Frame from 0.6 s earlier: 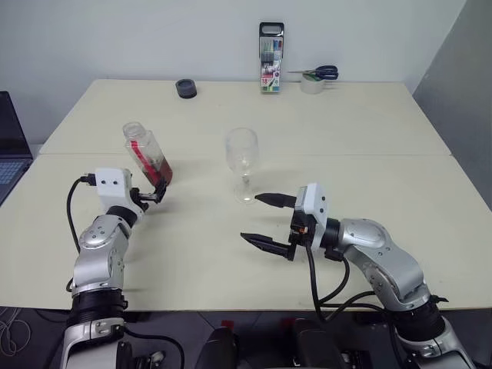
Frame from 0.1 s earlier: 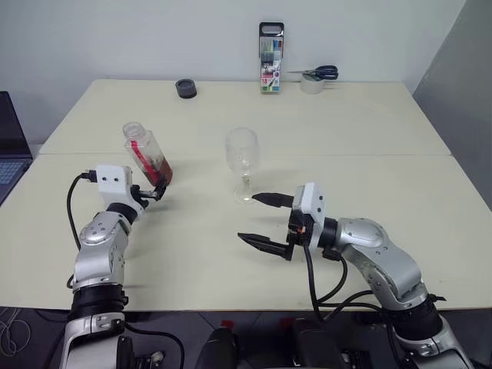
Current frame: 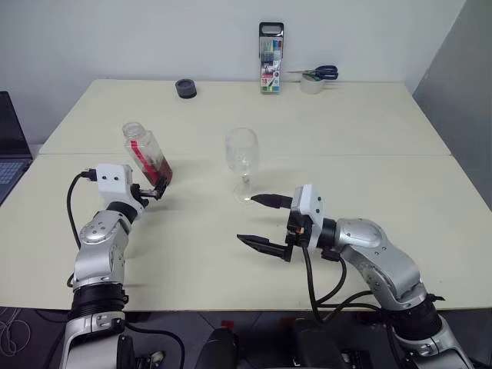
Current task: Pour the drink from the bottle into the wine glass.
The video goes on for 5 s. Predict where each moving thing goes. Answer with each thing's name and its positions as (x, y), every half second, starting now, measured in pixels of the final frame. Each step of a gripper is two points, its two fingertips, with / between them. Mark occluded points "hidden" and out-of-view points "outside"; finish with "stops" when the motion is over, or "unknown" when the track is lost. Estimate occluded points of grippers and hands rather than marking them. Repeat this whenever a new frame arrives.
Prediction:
clear drink bottle with red stripe: (149, 155) (149, 155) (149, 155) (149, 155) (152, 154) (167, 143) (193, 124) (204, 119) (207, 113) (207, 106) (203, 102)
left gripper: (121, 174)/(165, 175) (123, 171)/(166, 174) (125, 169)/(168, 172) (126, 161)/(168, 163) (133, 158)/(166, 159) (152, 145)/(178, 150) (181, 121)/(203, 135) (198, 110)/(210, 133) (205, 104)/(207, 128) (206, 96)/(202, 121) (203, 91)/(197, 116)
right gripper: (251, 198)/(236, 235) (250, 198)/(236, 236) (249, 198)/(235, 236) (243, 192)/(229, 230) (243, 190)/(229, 227) (252, 185)/(236, 221) (263, 172)/(244, 205) (265, 160)/(242, 189) (267, 155)/(242, 183) (269, 153)/(243, 181) (269, 151)/(244, 179)

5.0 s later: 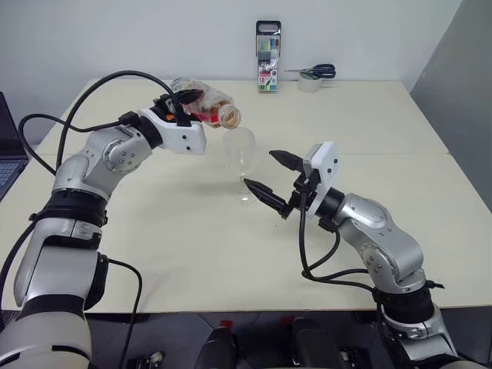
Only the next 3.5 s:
clear drink bottle with red stripe: (203, 102) (201, 100) (200, 98) (200, 97) (202, 99) (202, 108) (188, 145) (173, 183)
left gripper: (203, 91)/(197, 116) (202, 89)/(195, 114) (200, 87)/(192, 112) (201, 85)/(192, 110) (201, 87)/(195, 112) (198, 98)/(201, 121) (178, 141)/(192, 154) (158, 184)/(182, 187)
right gripper: (269, 151)/(244, 179) (269, 150)/(243, 178) (268, 150)/(242, 177) (268, 149)/(242, 176) (268, 149)/(242, 176) (265, 150)/(241, 178) (260, 156)/(238, 188) (255, 162)/(235, 198)

